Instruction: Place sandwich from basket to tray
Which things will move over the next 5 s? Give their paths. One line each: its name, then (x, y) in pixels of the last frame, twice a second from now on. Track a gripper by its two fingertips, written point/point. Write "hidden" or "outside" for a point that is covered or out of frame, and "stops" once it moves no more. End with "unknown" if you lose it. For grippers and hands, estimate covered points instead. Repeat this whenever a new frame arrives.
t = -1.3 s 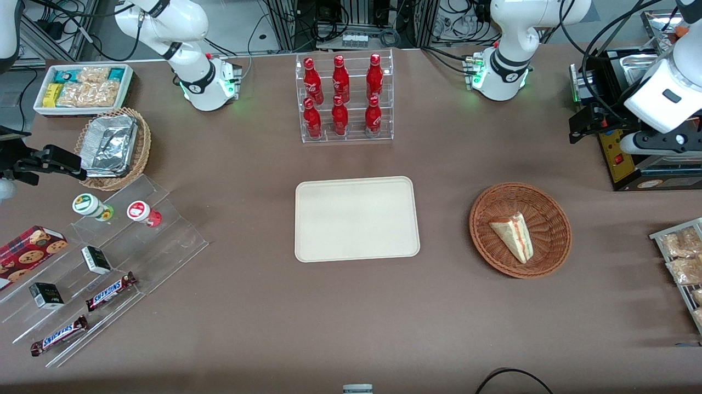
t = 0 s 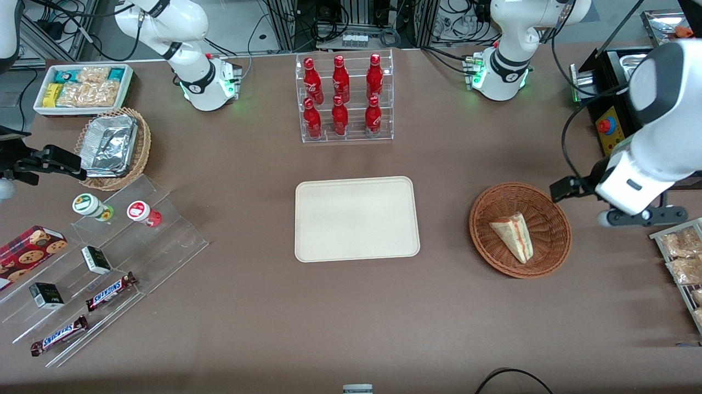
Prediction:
triangular sandwich: (513, 236) (513, 236) (513, 236) (513, 236) (513, 236) (513, 236) (515, 237) (513, 236) (463, 228) (413, 219) (377, 216)
gripper: (554, 200)/(595, 197) (539, 214)/(574, 204) (525, 222)/(552, 207) (516, 224)/(541, 209) (510, 230)/(534, 216) (502, 230)/(527, 217) (508, 229)/(520, 222) (517, 226)/(524, 223) (482, 207)/(487, 206) (407, 191)/(412, 190) (374, 201)/(379, 200)

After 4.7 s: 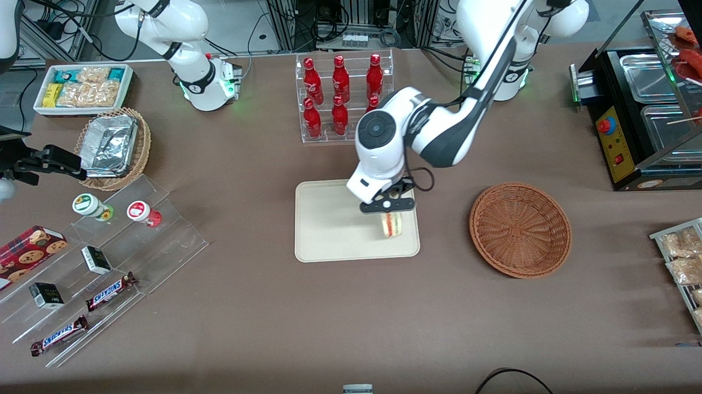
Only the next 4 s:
triangular sandwich: (391, 216) (366, 215) (355, 212) stops
gripper: (387, 197)/(392, 196) (364, 199)/(369, 199) (354, 198)/(358, 197) (349, 199)/(363, 198) (365, 195)/(399, 188) (439, 183)/(476, 167) (531, 162)/(574, 151) (585, 140)/(630, 140) (583, 123)/(627, 125)

